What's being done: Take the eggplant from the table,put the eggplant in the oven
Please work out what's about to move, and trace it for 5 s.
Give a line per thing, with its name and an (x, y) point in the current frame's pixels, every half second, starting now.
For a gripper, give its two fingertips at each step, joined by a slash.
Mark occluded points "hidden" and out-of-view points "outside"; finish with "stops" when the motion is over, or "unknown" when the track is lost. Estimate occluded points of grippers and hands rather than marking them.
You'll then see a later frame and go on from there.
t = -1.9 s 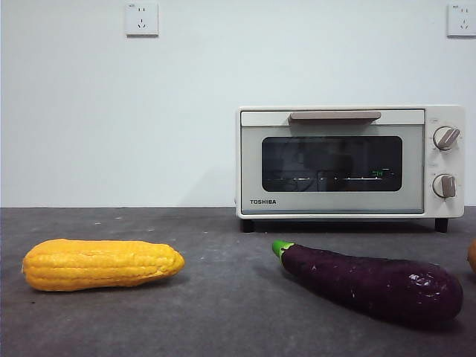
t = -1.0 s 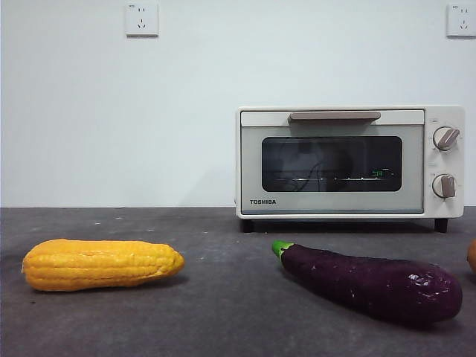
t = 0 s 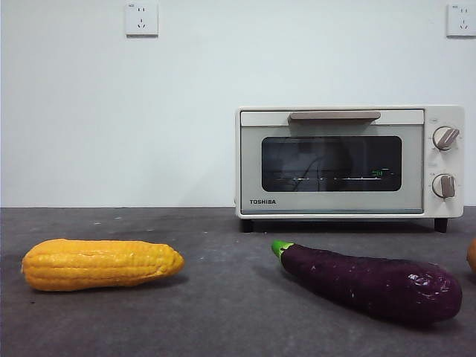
oven door with glass window: (332, 162) (332, 162) (332, 162) (332, 162) (332, 162) (332, 162) (332, 162) (332, 162) (332, 162) (336, 162) (342, 166)
left gripper: outside outside outside outside outside outside (301, 87)/(304, 83) (304, 98)/(307, 93) (312, 113)/(315, 109) (352, 114)/(356, 109) (430, 119)/(434, 114)

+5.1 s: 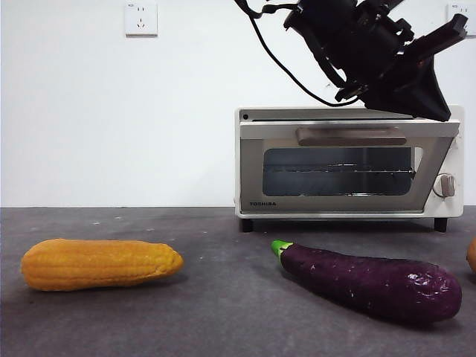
oven door with glass window: (343, 167) (358, 214) (358, 219) stops
left gripper: (445, 120)/(450, 115) (452, 100)/(457, 94) outside outside outside outside outside outside outside outside outside
right gripper: outside outside outside outside outside outside outside outside outside (402, 28)/(475, 110) (369, 192)/(458, 224)

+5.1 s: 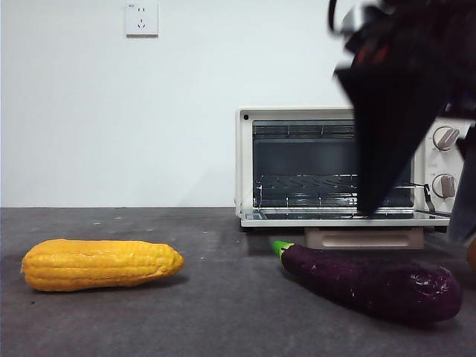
purple eggplant: (372, 283) (372, 283) (341, 239) (340, 164) (358, 123) (343, 143) (363, 151) (362, 169) (362, 169) (368, 171) (368, 171)
right gripper: (364, 216)/(455, 240) (385, 300)/(452, 288) (361, 274)/(421, 252) (345, 184)/(402, 188) (350, 124)/(388, 145) (330, 140)/(363, 155) (346, 150)/(377, 160) (343, 165)/(376, 176) (342, 138)/(383, 159) (375, 42)/(422, 64) outside

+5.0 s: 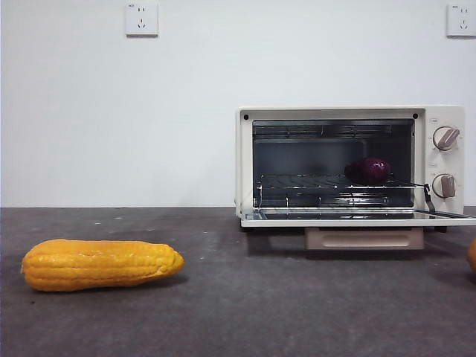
purple eggplant: (368, 171) (368, 171) (368, 171) (368, 171) (368, 171) (368, 171) (368, 170) (366, 166) (360, 161) (352, 162) (350, 165)
oven door with glass window: (358, 219) (358, 219) (358, 219) (358, 219) (358, 219) (358, 219) (358, 218) (358, 205) (349, 180) (336, 163) (332, 162)
left gripper: outside outside outside (199, 173)/(203, 168) (217, 228)/(220, 222) (233, 241)/(237, 235) (242, 240)/(246, 234) (251, 223)/(255, 218) (262, 181)/(265, 177) (260, 145)/(262, 140) (249, 144)/(252, 140)

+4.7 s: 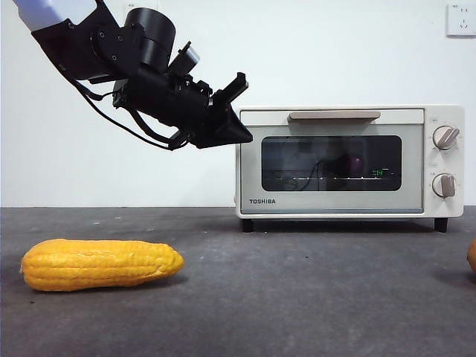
left gripper: (250, 141)/(253, 137) (247, 145)/(250, 141) (227, 80)/(230, 76) outside outside outside outside outside outside outside outside

